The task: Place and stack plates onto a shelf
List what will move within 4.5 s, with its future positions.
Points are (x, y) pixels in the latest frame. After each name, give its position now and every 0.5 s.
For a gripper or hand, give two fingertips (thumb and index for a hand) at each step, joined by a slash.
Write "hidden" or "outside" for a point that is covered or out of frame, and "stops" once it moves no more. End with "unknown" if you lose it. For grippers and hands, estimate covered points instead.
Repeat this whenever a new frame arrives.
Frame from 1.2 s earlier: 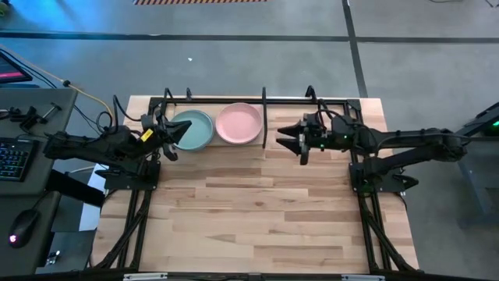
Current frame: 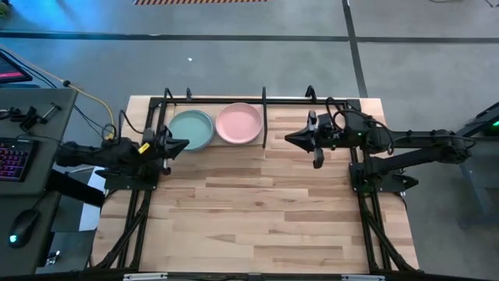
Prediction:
human hand: outside outside outside outside outside outside outside (2, 240)/(16, 224) (4, 234)/(17, 217) (6, 230)/(19, 214)
robot's left gripper: (189, 142)/(189, 142) (193, 150)/(193, 150) (195, 148)/(195, 148) (195, 148)/(195, 148) (195, 148)/(195, 148) (195, 149)/(195, 149) (196, 154)/(196, 154) stops
robot's right gripper: (286, 138)/(286, 138) (286, 145)/(286, 145) (301, 161)/(301, 161) (314, 168)/(314, 168) (310, 166)/(310, 166) (311, 167)/(311, 167) (314, 160)/(314, 160) stops

